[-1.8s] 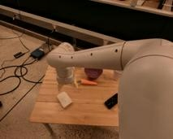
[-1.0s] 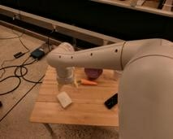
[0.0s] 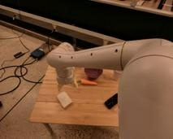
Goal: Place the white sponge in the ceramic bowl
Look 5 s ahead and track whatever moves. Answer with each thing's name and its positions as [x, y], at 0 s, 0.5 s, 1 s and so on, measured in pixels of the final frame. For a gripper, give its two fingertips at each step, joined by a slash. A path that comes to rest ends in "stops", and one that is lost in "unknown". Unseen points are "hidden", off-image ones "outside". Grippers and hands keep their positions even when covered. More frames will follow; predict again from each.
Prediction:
white sponge: [64, 100] [64, 100] [64, 100] [64, 100] [64, 100] [64, 100] [64, 100] [64, 100] [65, 100] [66, 98] [71, 93]
robot's right gripper: [60, 92]/[77, 90] [60, 92]/[77, 90] [61, 92]/[78, 90] [63, 93]/[78, 87] [57, 95]/[71, 88] [55, 100]/[68, 92] [56, 102]/[68, 93] [57, 102]/[68, 94] [58, 102]/[66, 96] [62, 98]/[63, 97] [68, 92]/[69, 91]

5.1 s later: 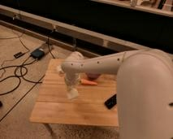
white sponge: [72, 92] [86, 87] [96, 81] [98, 76] [98, 75] [98, 75] [100, 73] [101, 71] [98, 69] [97, 70] [96, 71]
robot's right gripper: [70, 90]/[71, 90] [85, 84]/[86, 84] [96, 79]/[97, 79] [100, 74]/[101, 74] [99, 73]/[100, 73] [99, 73]/[100, 73] [101, 71]/[103, 70] [100, 67]/[101, 67] [98, 67]/[99, 67] [97, 68]/[98, 68] [92, 70]/[98, 69]

